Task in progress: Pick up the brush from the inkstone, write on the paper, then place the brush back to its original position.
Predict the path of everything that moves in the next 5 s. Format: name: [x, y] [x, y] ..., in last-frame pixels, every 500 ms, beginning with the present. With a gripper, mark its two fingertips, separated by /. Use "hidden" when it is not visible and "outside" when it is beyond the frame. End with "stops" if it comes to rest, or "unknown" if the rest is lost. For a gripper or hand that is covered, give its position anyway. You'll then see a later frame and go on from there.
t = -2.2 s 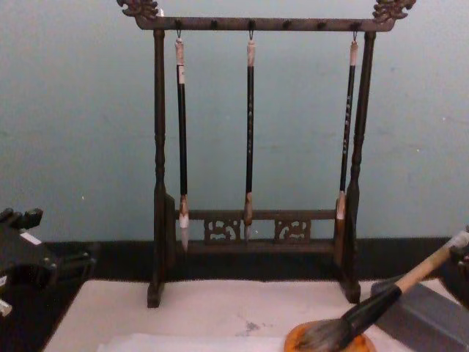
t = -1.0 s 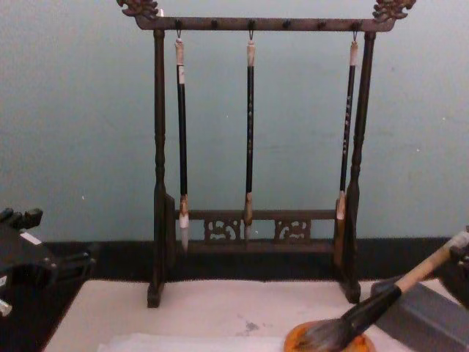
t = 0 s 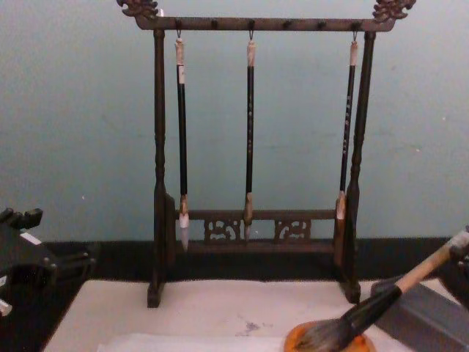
right gripper: [453, 252]/[462, 265] outside outside outside outside [427, 232]/[466, 261] [425, 226]/[465, 257] [426, 226]/[464, 256] [430, 234]/[461, 257] [435, 240]/[455, 256] [438, 240]/[453, 253]

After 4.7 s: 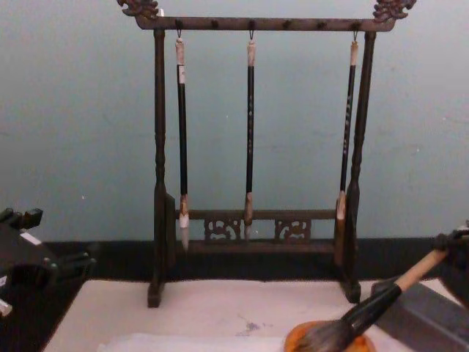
large calligraphy brush with wooden handle: [380, 301] [382, 299] [381, 271] [352, 225] [308, 214] [296, 248] [284, 283] [288, 295] [301, 292] [298, 296] [284, 305]
right gripper: [437, 242]/[452, 256] [438, 238]/[453, 252] [437, 204]/[451, 218] [396, 137]/[410, 149] [333, 101]/[345, 108] [309, 134]/[320, 140] [286, 168]/[296, 172] [283, 183]/[293, 185] [295, 184]/[305, 186] [292, 187]/[301, 189] [278, 191]/[287, 193]

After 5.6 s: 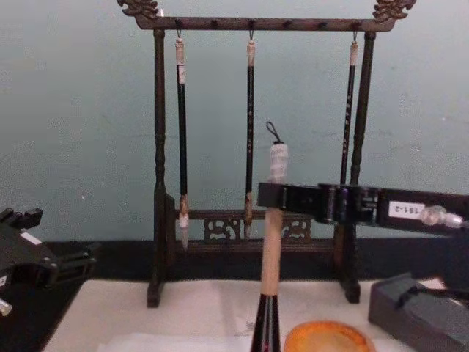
large calligraphy brush with wooden handle: [267, 315] [294, 309] [316, 299] [313, 280] [290, 255] [291, 237] [326, 216] [377, 220] [405, 236] [398, 267] [390, 287]
right gripper: [262, 195]/[271, 197] [289, 193]/[298, 195] [311, 188]/[320, 191] [312, 169]/[321, 171] [294, 136]/[303, 140] [297, 119]/[307, 123] [348, 108]/[358, 115] [420, 136]/[427, 147] [463, 170]/[468, 184] [454, 205]/[464, 219] [442, 222]/[457, 236]

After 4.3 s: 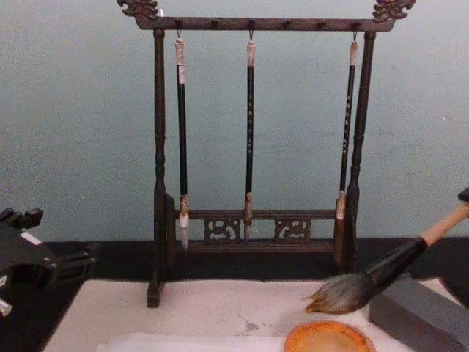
large calligraphy brush with wooden handle: [402, 255] [391, 285] [390, 290] [389, 293] [386, 295] [387, 298] [388, 302] stops
right gripper: [462, 196]/[468, 210] [443, 220]/[457, 234] [440, 225]/[455, 239] [438, 229]/[453, 243] [435, 231]/[450, 245] [432, 229]/[454, 249] [426, 216]/[468, 249] [424, 210]/[468, 245] [433, 190]/[468, 224] [442, 169]/[468, 203] [438, 185]/[468, 206]

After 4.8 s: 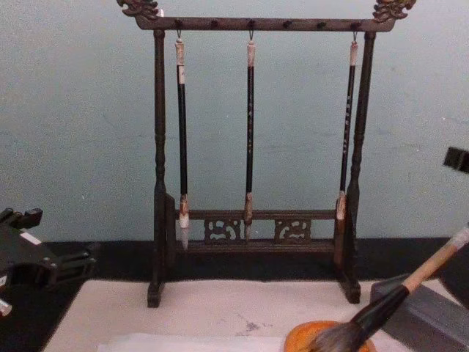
right gripper: [448, 157]/[468, 191] [424, 228]/[467, 228] [405, 286]/[466, 260] [405, 292]/[465, 270] stops

